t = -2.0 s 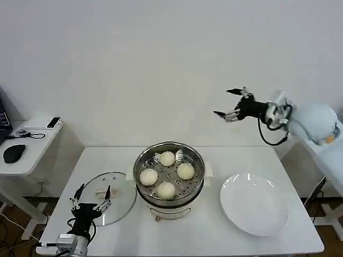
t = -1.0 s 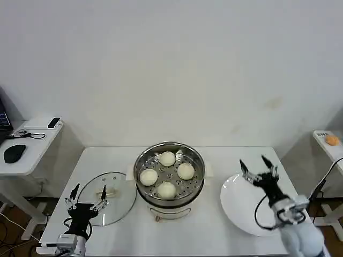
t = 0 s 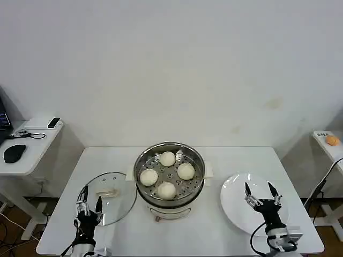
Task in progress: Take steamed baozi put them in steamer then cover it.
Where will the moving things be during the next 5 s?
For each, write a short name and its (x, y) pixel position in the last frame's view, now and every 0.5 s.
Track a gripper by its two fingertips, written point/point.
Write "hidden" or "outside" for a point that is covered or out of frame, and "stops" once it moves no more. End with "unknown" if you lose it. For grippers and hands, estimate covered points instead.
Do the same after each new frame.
round glass lid with white handle: (107, 198) (107, 198) (107, 198) (107, 198) (107, 198) (107, 198) (106, 198) (96, 195) (78, 179) (93, 163) (132, 159)
robot's left gripper: (88, 191)/(100, 199) (100, 192)/(108, 203) (102, 190)/(108, 201) (102, 184)/(108, 195) (100, 179)/(107, 190) (104, 183)/(104, 183) (105, 186)/(105, 186) (98, 184)/(98, 184) (80, 169)/(80, 169) (84, 147)/(84, 147) (129, 145)/(129, 145)
robot's right gripper: (250, 185)/(270, 185) (253, 186)/(273, 187) (255, 187)/(275, 189) (256, 191)/(276, 193) (255, 194)/(275, 196) (253, 196)/(273, 197) (252, 195)/(272, 197) (249, 189)/(269, 190) (250, 183)/(270, 184) (253, 180)/(274, 182) (246, 183)/(267, 183)

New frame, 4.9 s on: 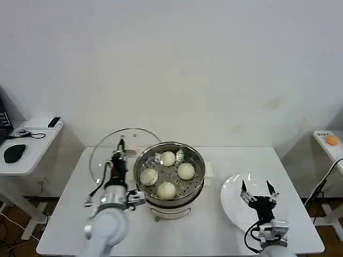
round glass lid with white handle: (126, 159) (156, 160) (165, 163) (168, 167) (169, 169) stops
robot's left gripper: (120, 146)/(120, 146) (155, 147)/(155, 147) (166, 148)/(166, 148) (168, 152)/(168, 152) (170, 156)/(170, 156) (169, 150)/(170, 163) (166, 151)/(169, 165) (165, 156)/(169, 170) (156, 154)/(163, 169) (131, 150)/(148, 163) (107, 171)/(127, 179)
robot's right gripper: (248, 182)/(269, 183) (239, 181)/(259, 181) (234, 181)/(253, 181) (231, 182)/(250, 182) (229, 183)/(248, 182) (229, 182)/(248, 182) (228, 181)/(247, 181) (229, 181)/(249, 181) (231, 182)/(251, 181) (234, 177)/(253, 177) (240, 182)/(258, 183)

